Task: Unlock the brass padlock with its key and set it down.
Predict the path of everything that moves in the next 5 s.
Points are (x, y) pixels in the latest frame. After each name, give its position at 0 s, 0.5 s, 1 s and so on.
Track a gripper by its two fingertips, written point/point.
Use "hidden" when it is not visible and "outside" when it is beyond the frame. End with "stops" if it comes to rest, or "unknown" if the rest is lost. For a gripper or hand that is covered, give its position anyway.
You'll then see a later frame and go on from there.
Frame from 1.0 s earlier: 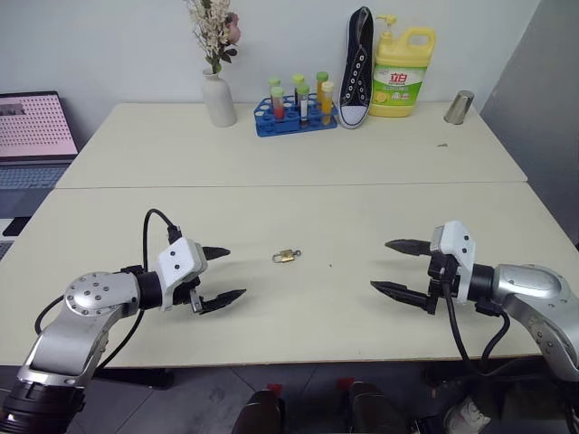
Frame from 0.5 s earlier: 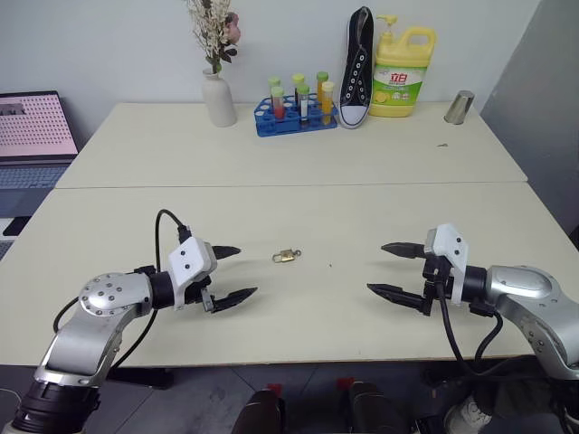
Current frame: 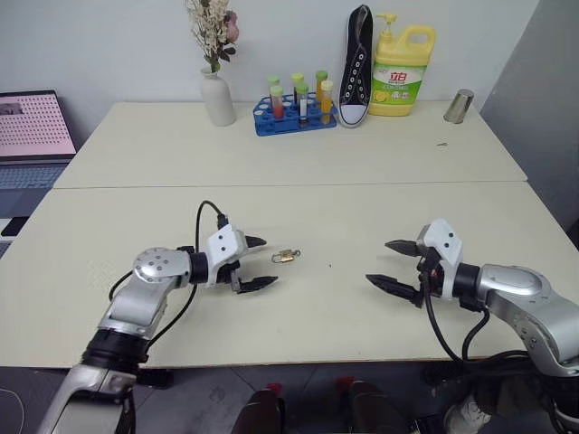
brass padlock: (284, 257) (284, 257) (287, 259) (313, 247) (323, 251) stops
small metal key: (296, 253) (296, 253) (299, 259) (328, 245) (340, 251) (339, 254) stops
left gripper: (267, 242)/(279, 278) (287, 240)/(296, 272) (295, 254)/(298, 265) (324, 238)/(325, 255) (337, 241)/(335, 258) (337, 244)/(335, 260) (338, 244)/(336, 260) (337, 244)/(335, 258) (334, 244)/(332, 257) (333, 246)/(330, 260) (334, 246)/(332, 262)
right gripper: (385, 244)/(365, 276) (380, 249)/(359, 278) (366, 254)/(349, 289) (365, 258)/(352, 297) (353, 241)/(339, 273) (343, 243)/(336, 259) (337, 251)/(336, 254) (337, 251)/(336, 253) (337, 248)/(333, 253) (345, 244)/(333, 255) (338, 239)/(327, 264)

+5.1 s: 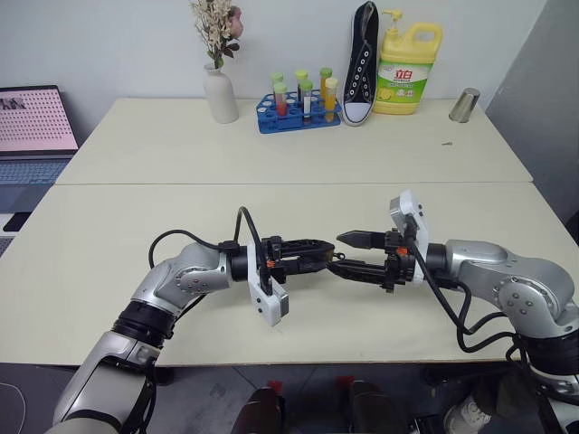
brass padlock: (321, 255) (322, 255) (325, 253) (329, 250) (336, 250) (335, 248) (335, 248) (336, 246) (338, 252) (322, 267) (324, 267)
small metal key: (338, 256) (339, 256) (342, 255) (347, 253) (354, 252) (354, 250) (354, 250) (354, 250) (354, 257) (336, 272) (337, 274)
left gripper: (335, 246)/(332, 262) (335, 246)/(332, 262) (331, 241)/(330, 270) (323, 232)/(323, 265) (310, 219)/(311, 222) (327, 247)/(327, 250) (327, 255)/(327, 258) (329, 241)/(329, 243) (299, 255)/(300, 275) (289, 254)/(290, 303) (279, 252)/(287, 297)
right gripper: (336, 238)/(326, 266) (324, 243)/(321, 258) (324, 247)/(322, 256) (329, 246)/(326, 255) (337, 245)/(333, 255) (337, 243)/(332, 253) (337, 242)/(332, 252) (337, 243)/(332, 252) (339, 249)/(335, 259) (323, 265)/(320, 274) (355, 259)/(350, 284)

